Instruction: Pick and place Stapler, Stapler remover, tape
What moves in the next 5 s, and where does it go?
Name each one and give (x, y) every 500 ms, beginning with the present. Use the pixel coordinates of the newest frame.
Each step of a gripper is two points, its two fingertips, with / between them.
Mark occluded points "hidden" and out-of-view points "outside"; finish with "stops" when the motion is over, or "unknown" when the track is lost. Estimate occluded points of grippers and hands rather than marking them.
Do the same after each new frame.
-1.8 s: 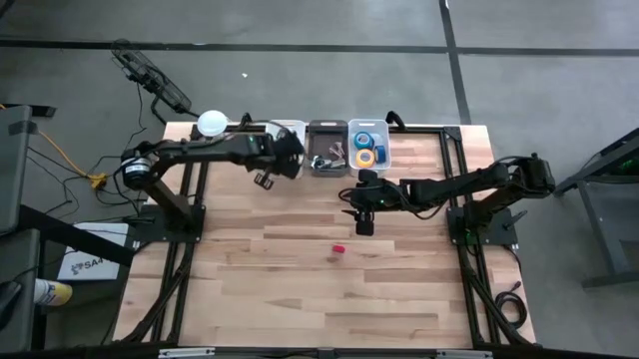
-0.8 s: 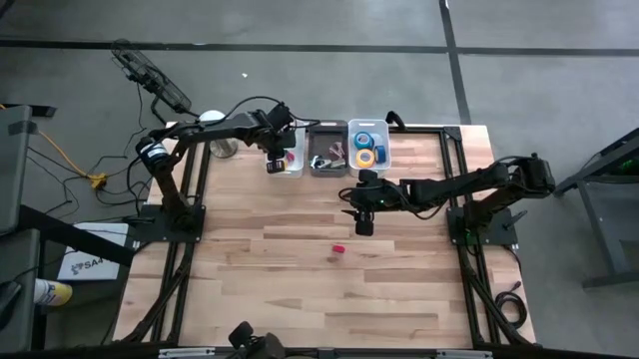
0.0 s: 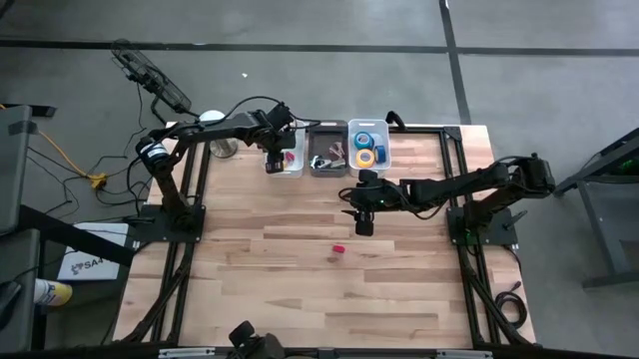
red mini stapler: (338, 249) (338, 249) (338, 249) (338, 249) (338, 249) (338, 249) (338, 249) (327, 239) (316, 227) (306, 210) (296, 194)
robot's left gripper: (282, 149)/(282, 158) (282, 140)/(282, 152) (281, 156)/(278, 168) (279, 165)/(275, 178) (274, 166)/(271, 179) (273, 166)/(270, 178) (272, 167)/(269, 179) (260, 169)/(257, 181) (257, 169)/(256, 182) (288, 182)/(284, 196) (291, 181)/(288, 195)
robot's right gripper: (342, 211)/(343, 198) (342, 217)/(342, 204) (346, 235)/(345, 223) (347, 251)/(348, 239) (341, 257)/(343, 245) (337, 257)/(340, 245) (338, 254)/(339, 246) (336, 250)/(336, 246) (312, 228)/(312, 224) (298, 208)/(298, 203) (294, 194)/(294, 189)

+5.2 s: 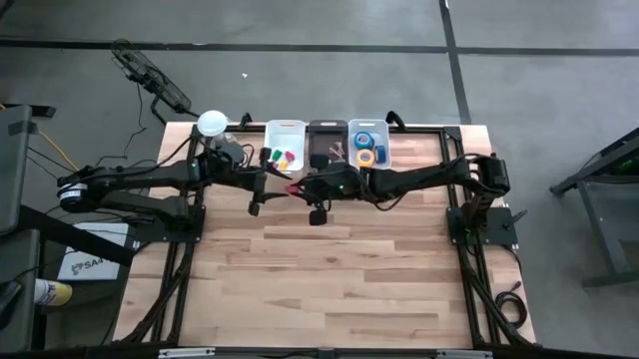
red mini stapler: (293, 189) (292, 187) (292, 186) (289, 180) (287, 173) (285, 167) (280, 153) (276, 154) (276, 158) stops
robot's left gripper: (292, 180)/(289, 194) (292, 179)/(289, 194) (292, 180)/(289, 193) (291, 182)/(290, 187) (291, 182)/(290, 187) (285, 166)/(285, 171) (277, 151)/(279, 156) (275, 153)/(276, 156) (275, 155)/(277, 160) (277, 153)/(279, 163) (265, 165)/(266, 176)
robot's right gripper: (292, 192)/(292, 187) (291, 190)/(291, 184) (292, 189)/(292, 184) (292, 189)/(292, 184) (292, 188)/(293, 180) (307, 182)/(310, 171) (319, 185)/(323, 174) (328, 187)/(331, 176) (332, 190)/(335, 180) (333, 191)/(336, 180) (342, 203)/(345, 193)

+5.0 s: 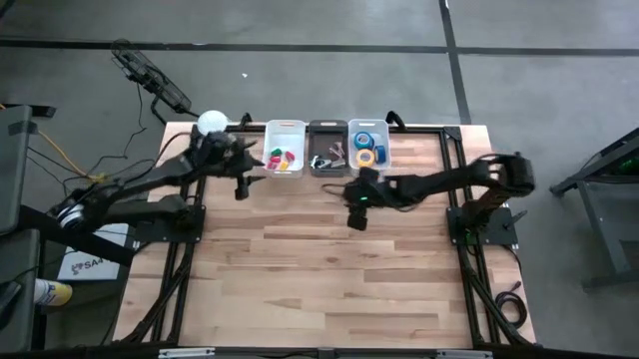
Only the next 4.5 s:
robot's left gripper: (265, 165)/(266, 176) (259, 182)/(260, 195) (255, 183)/(257, 195) stops
robot's right gripper: (342, 203)/(345, 193) (370, 191)/(373, 182) (387, 188)/(389, 179) (391, 185)/(395, 176) (395, 189)/(399, 180) (395, 196)/(398, 187) stops

